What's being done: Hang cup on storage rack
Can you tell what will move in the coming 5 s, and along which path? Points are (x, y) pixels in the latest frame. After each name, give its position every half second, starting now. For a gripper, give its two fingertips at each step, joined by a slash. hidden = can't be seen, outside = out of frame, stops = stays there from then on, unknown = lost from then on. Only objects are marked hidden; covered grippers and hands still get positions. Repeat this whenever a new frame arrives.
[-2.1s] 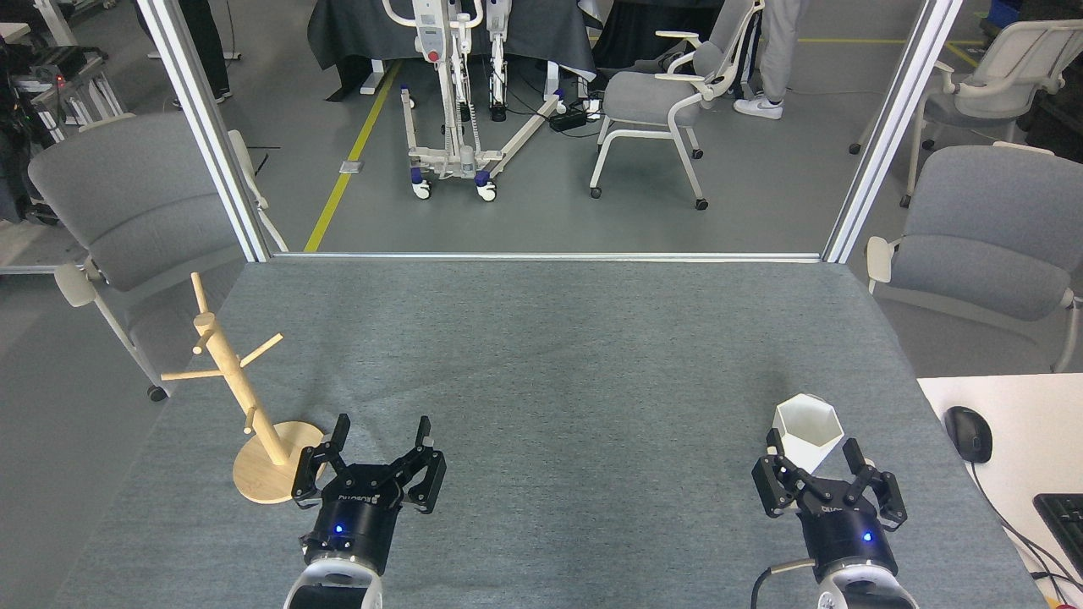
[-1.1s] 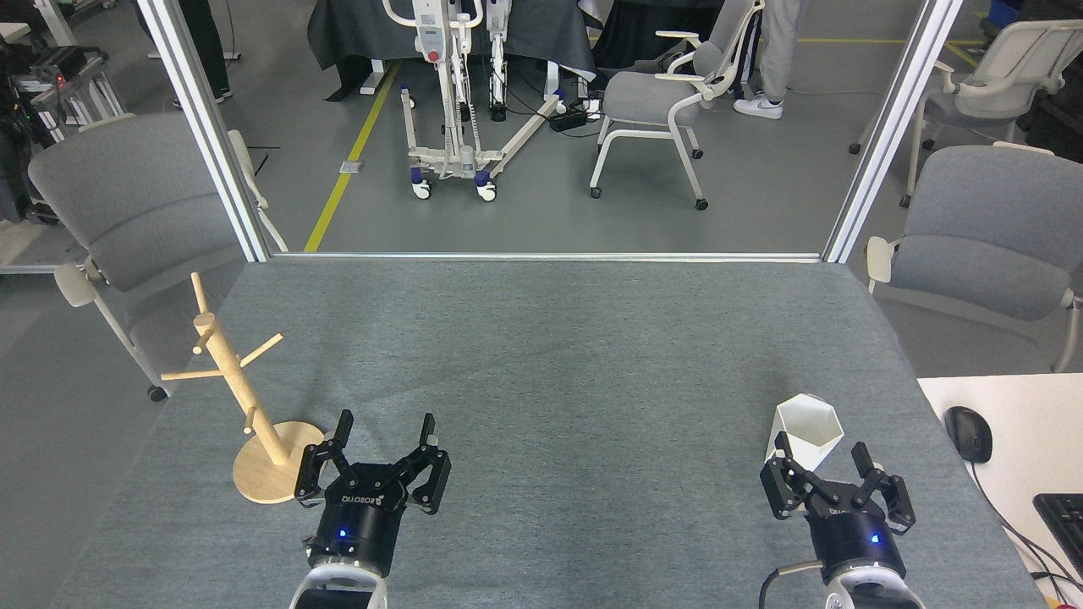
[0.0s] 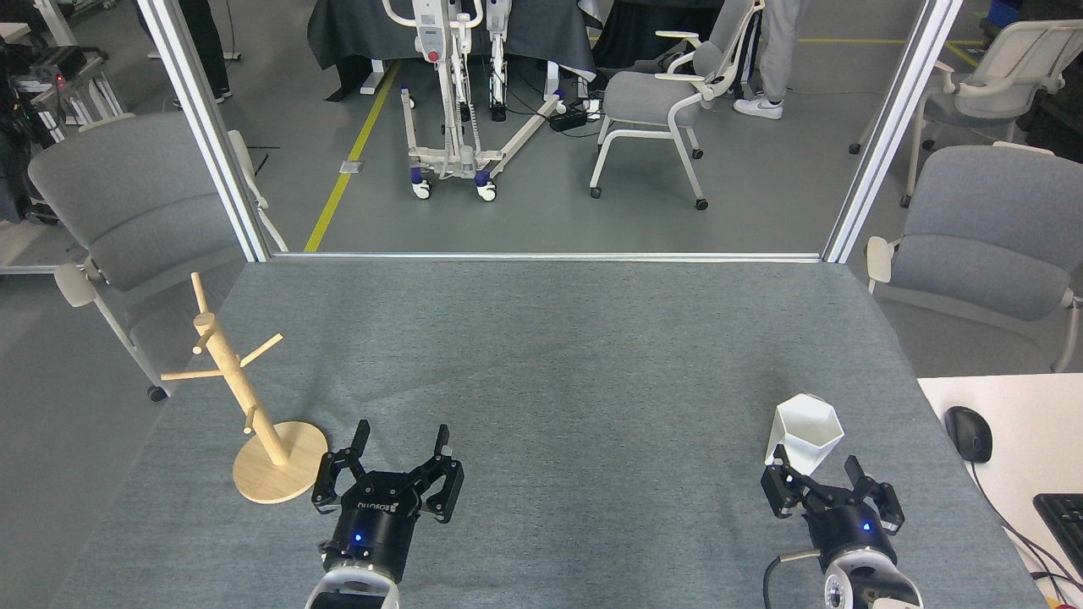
white hexagonal cup: (804, 436) (804, 436) (804, 436) (805, 436) (808, 435) (802, 435) (802, 435) (803, 434) (819, 417) (825, 382) (745, 399)
robot's left gripper: (358, 418)/(431, 419) (362, 414)/(435, 416) (364, 418)/(436, 420) (366, 423)/(437, 425) (367, 426)/(438, 428) (367, 426)/(438, 428) (368, 431)/(439, 432) (368, 430)/(439, 432) (370, 430)/(441, 432) (474, 439)/(541, 470) (583, 433)/(638, 485)
robot's right gripper: (845, 460)/(779, 453) (841, 446)/(776, 439) (837, 439)/(774, 431) (842, 440)/(778, 431) (843, 435)/(780, 426) (828, 434)/(765, 426) (827, 430)/(765, 422) (816, 427)/(778, 421) (815, 405)/(791, 402) (843, 371)/(817, 369) (750, 384)/(723, 379)

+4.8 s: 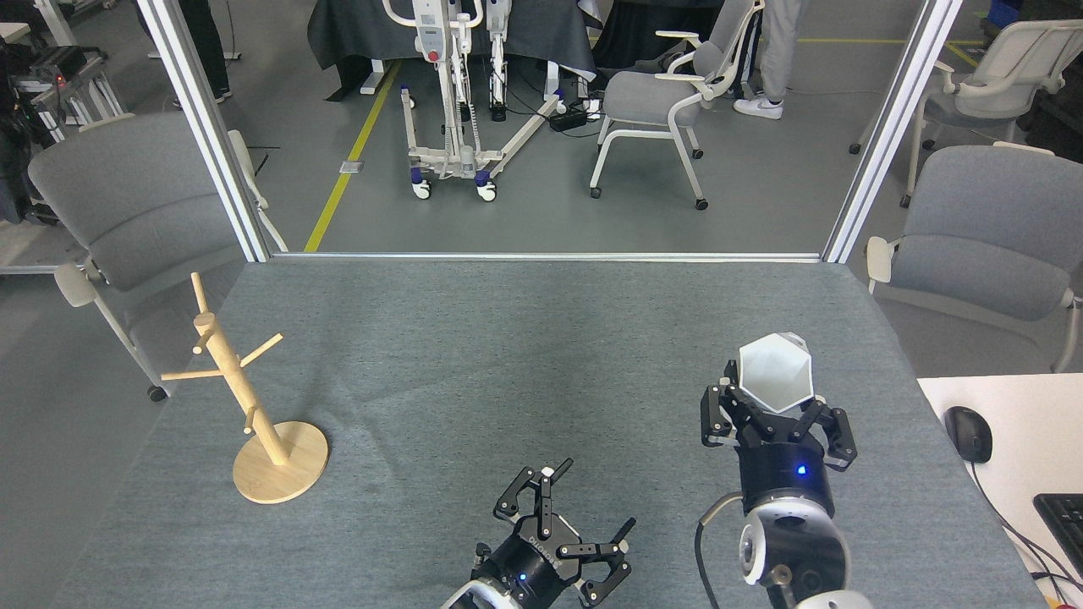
white hexagonal cup: (773, 386) (698, 420) (679, 426) (652, 432) (635, 439) (629, 445) (621, 444) (608, 452) (481, 487) (252, 529) (110, 476)
robot's left gripper: (570, 452)/(628, 504) (594, 411)/(646, 464) (618, 423)/(667, 481) (627, 418)/(674, 475) (617, 419)/(667, 466) (643, 440)/(643, 440) (636, 443)/(636, 443) (633, 455)/(633, 455) (500, 475)/(500, 475) (246, 529)/(246, 529) (102, 457)/(102, 457)
robot's right gripper: (777, 372)/(751, 368) (707, 413)/(680, 408) (691, 422)/(664, 417) (662, 431)/(636, 427) (634, 442)/(612, 438) (643, 454)/(600, 446) (646, 456)/(570, 447) (657, 403)/(578, 392) (795, 391)/(722, 377) (857, 466)/(783, 463) (863, 430)/(789, 428)

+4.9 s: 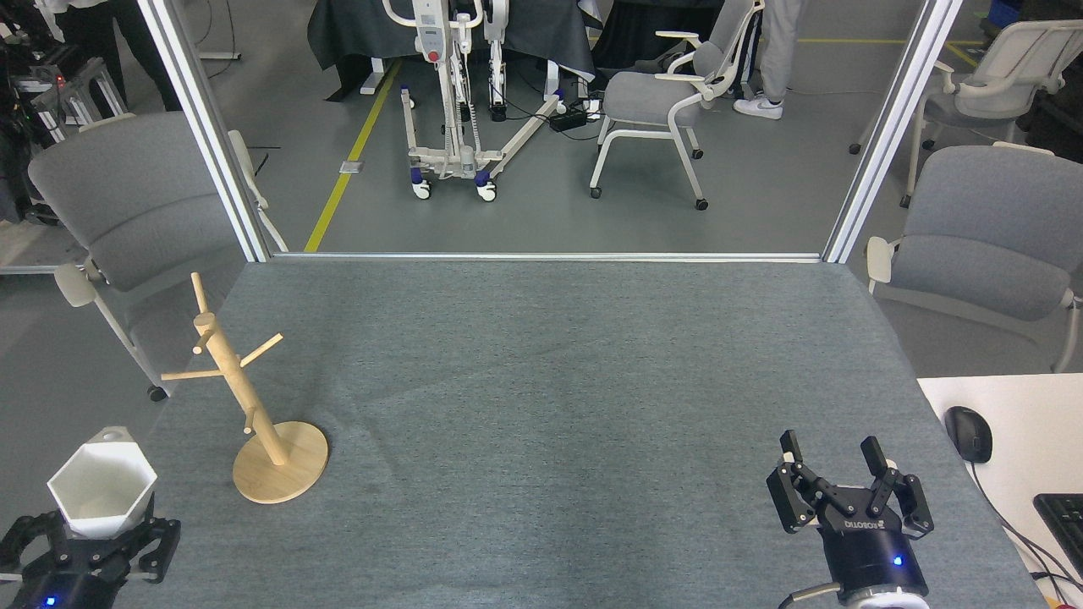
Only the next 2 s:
white hexagonal cup: (105, 487) (133, 425) (189, 408) (204, 417) (206, 420)
robot's left gripper: (106, 472)/(106, 472) (123, 416)/(123, 416) (177, 402)/(177, 403) (161, 422)/(239, 436) (196, 470)/(269, 482)

